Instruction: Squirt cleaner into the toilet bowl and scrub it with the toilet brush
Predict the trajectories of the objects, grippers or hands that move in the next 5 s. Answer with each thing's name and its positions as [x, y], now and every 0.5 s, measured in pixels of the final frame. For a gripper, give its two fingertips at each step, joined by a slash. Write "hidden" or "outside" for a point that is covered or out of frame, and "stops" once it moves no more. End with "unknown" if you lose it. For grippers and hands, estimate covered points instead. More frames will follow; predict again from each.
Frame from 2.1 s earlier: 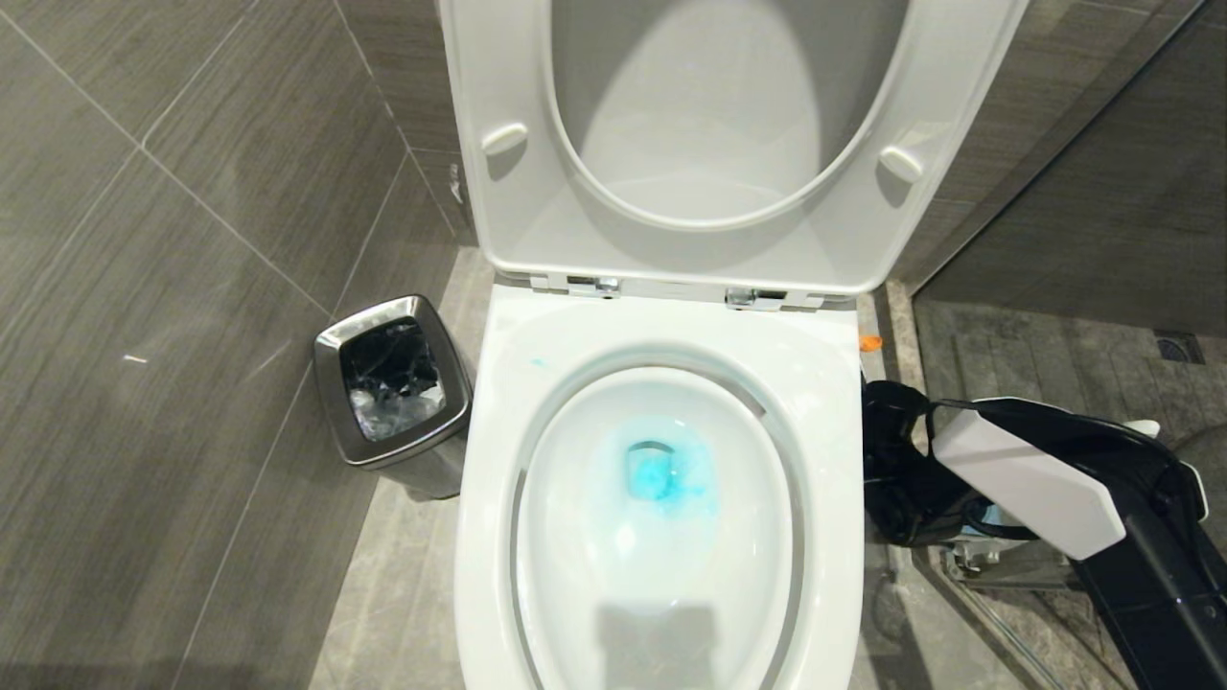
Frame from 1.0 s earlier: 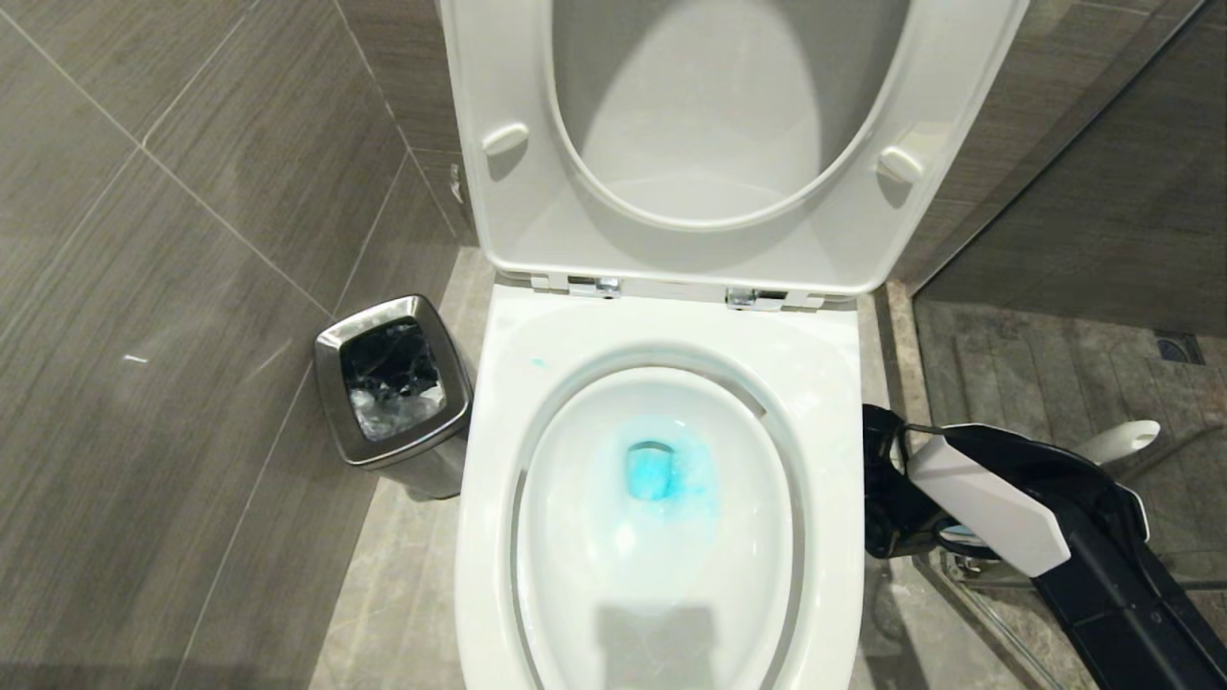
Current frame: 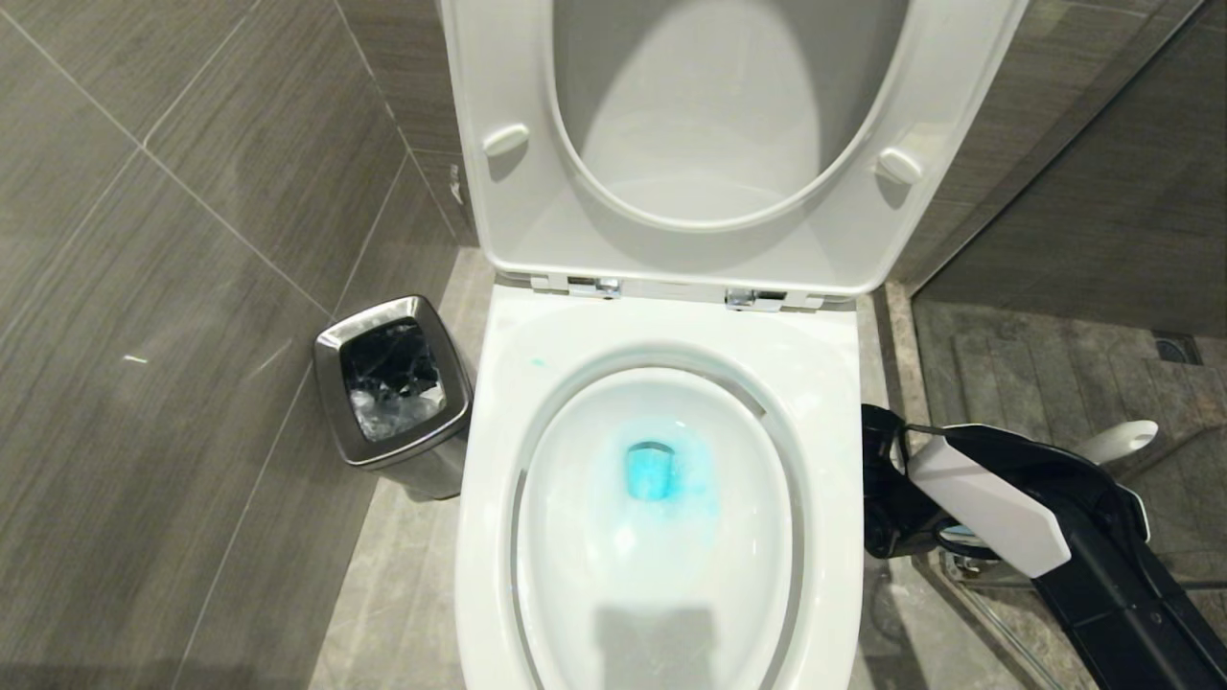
robot's right gripper: [790, 406]/[820, 401] [783, 403]/[832, 394] [788, 405]/[846, 393] [796, 406]/[862, 390] [848, 378]/[931, 357] [924, 346]/[1032, 327] [1002, 404]/[1129, 379] [1099, 465]/outside [1197, 523]/outside outside outside

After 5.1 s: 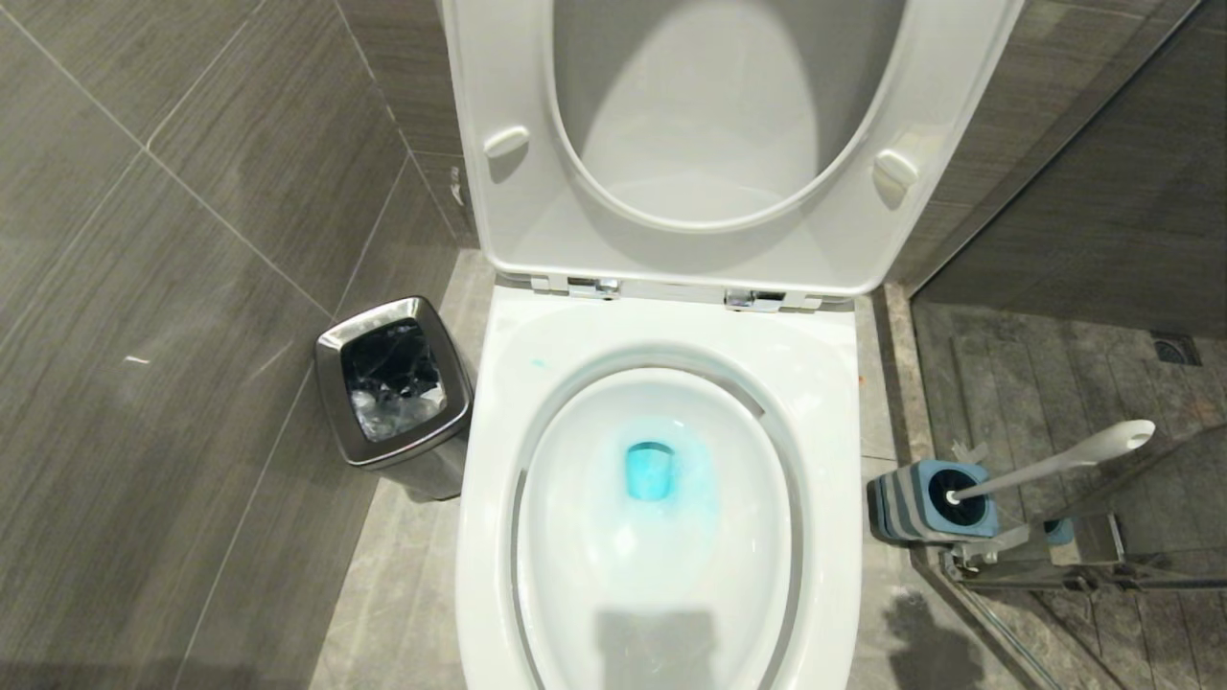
robot's right gripper: outside [1196, 511]/[1198, 511] [1106, 531]/[1146, 529] [1068, 596]/[1162, 590] [1064, 546]/[1178, 549] [1030, 519]/[1143, 527] [1009, 494]/[1119, 499] [1000, 476]/[1108, 477] [991, 456]/[1098, 455] [989, 448]/[1095, 447] [1013, 446]/[1067, 445]

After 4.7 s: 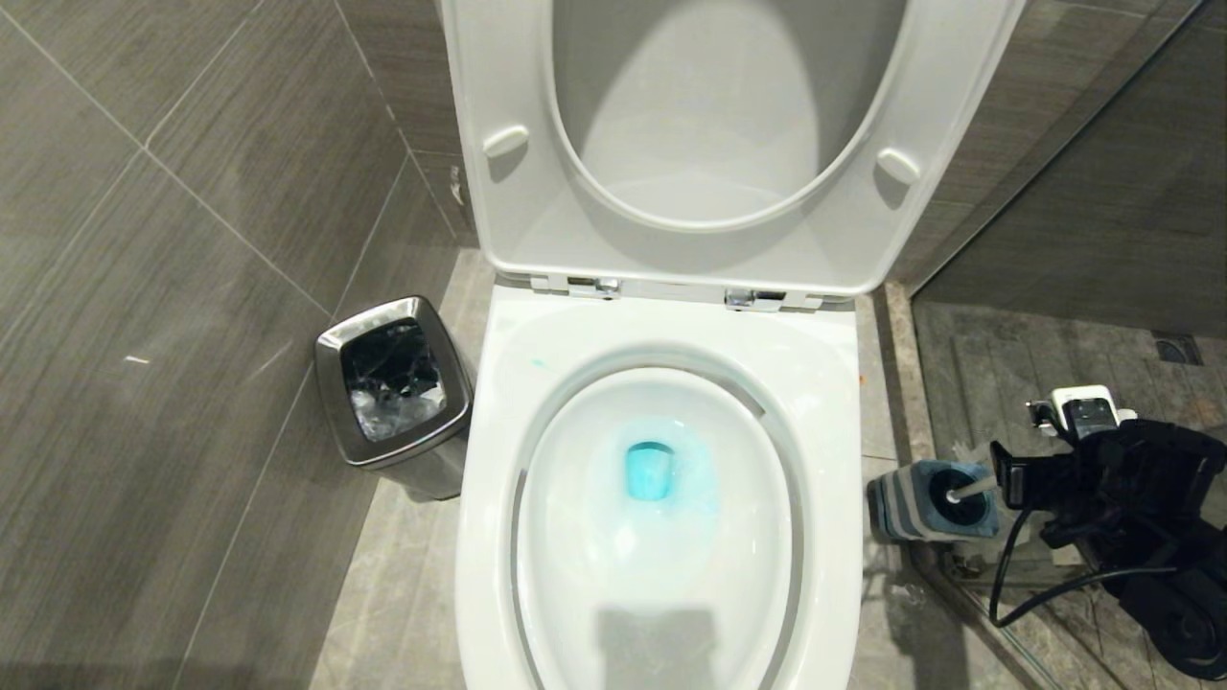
toilet brush with white handle and black bristles: [1016, 468] [1007, 463] [1006, 462] [1021, 449] [1041, 420] [1059, 384] [1082, 337] [1107, 309] [1106, 268] [1107, 223] [1129, 199]
robot's right gripper: [1000, 449]/[1086, 448] [1029, 443]/[1045, 443] [1033, 438]/[1051, 438] [1047, 418]/[1065, 418] [1067, 397]/[1086, 397] [1089, 350]/[1109, 348] [1104, 298]/[1126, 296] [1202, 247]/outside outside outside outside

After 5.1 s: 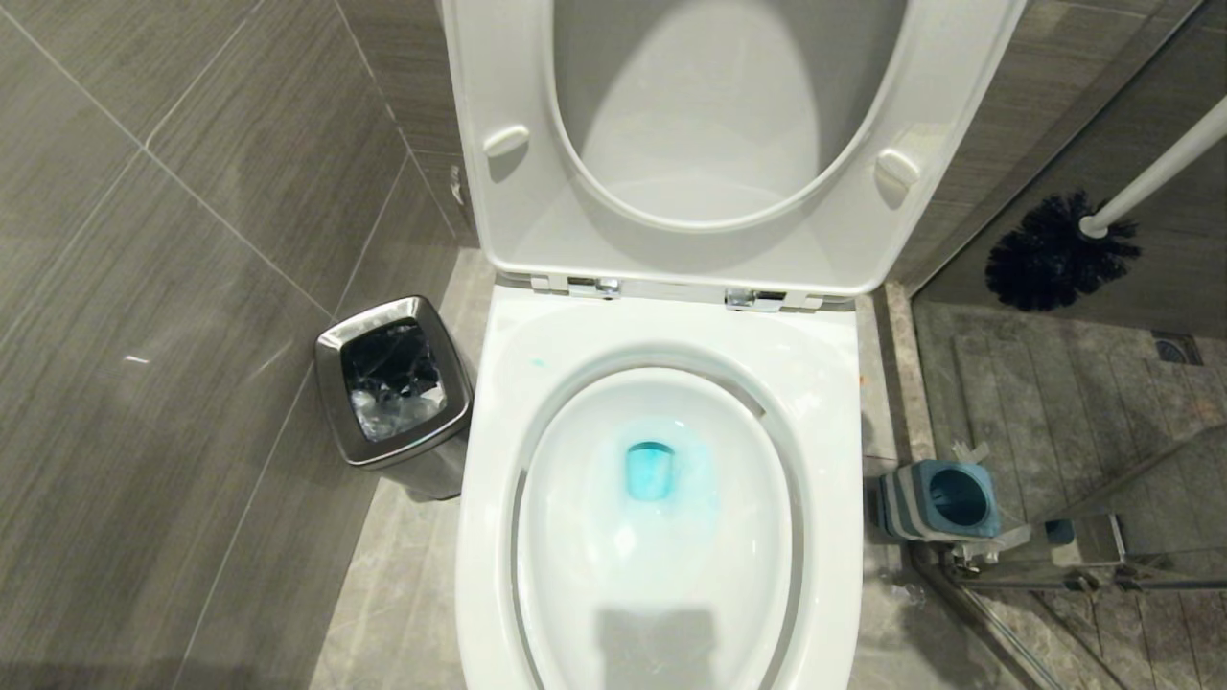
toilet brush with white handle and black bristles: [1135, 192] [1104, 201] [1045, 176] [890, 208] [766, 252] [695, 327] [653, 396] [653, 444] [658, 457] [673, 439] [685, 468]
cleaner bottle with orange cap: hidden hidden [820, 427] [811, 443] [805, 452] hidden hidden hidden [805, 452] [805, 452] hidden
robot's right gripper: outside outside outside [997, 12]/[1021, 10] [803, 119]/[824, 117] [683, 275]/[700, 273] [648, 352]/[662, 351] [648, 424]/[660, 422] [652, 448]/[664, 446] [670, 416]/[685, 412] [683, 457]/[698, 454]

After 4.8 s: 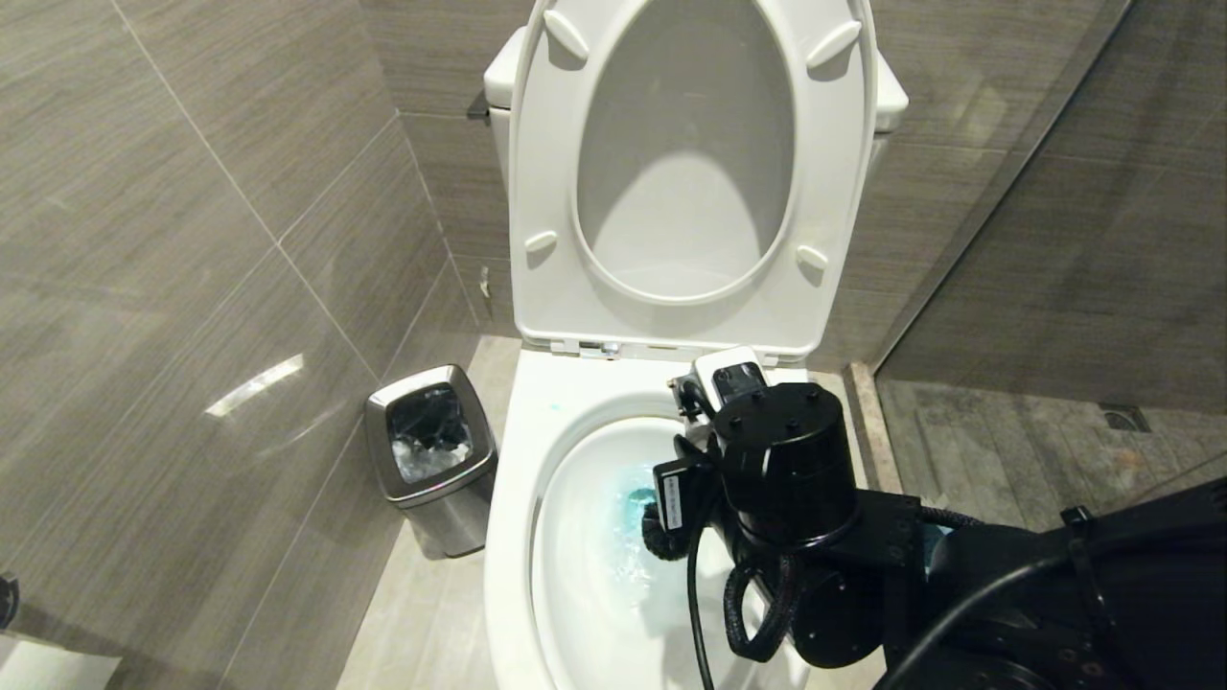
toilet brush with white handle and black bristles: [692, 456] [677, 480] [706, 433] [670, 435] [636, 467] [649, 480] [723, 448] [692, 406] [607, 418] [611, 499] [707, 465]
robot's right gripper: [687, 436]/[703, 432] [684, 473]/[698, 470] [727, 421]/[741, 421] [646, 355]/[659, 354] [573, 400]/[587, 398] [639, 494]/[653, 489] [748, 426]/[763, 423] [689, 348]/[703, 347] [592, 367]/[604, 365] [603, 439]/[617, 436] [736, 460]/[751, 457]

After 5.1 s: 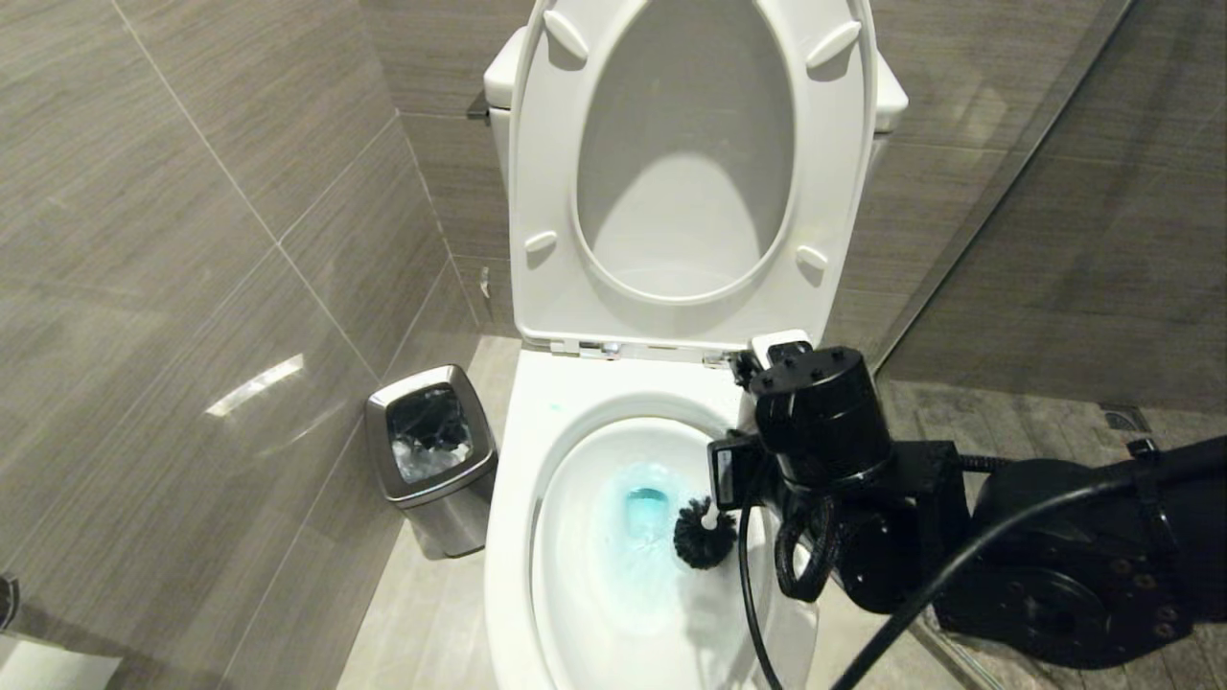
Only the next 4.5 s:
toilet brush with white handle and black bristles: [732, 452] [678, 465] [624, 477] [580, 492] [673, 526] [761, 498] [724, 436] [685, 383] [665, 409] [649, 467]
robot's right gripper: [743, 434]/[757, 432] [684, 351]/[697, 349] [583, 348]/[597, 346] [561, 439]/[575, 435] [670, 521]/[686, 515] [774, 487]/[790, 482] [746, 435]/[761, 432] [684, 371]/[698, 369] [665, 390]/[679, 388] [647, 479]/[659, 477]

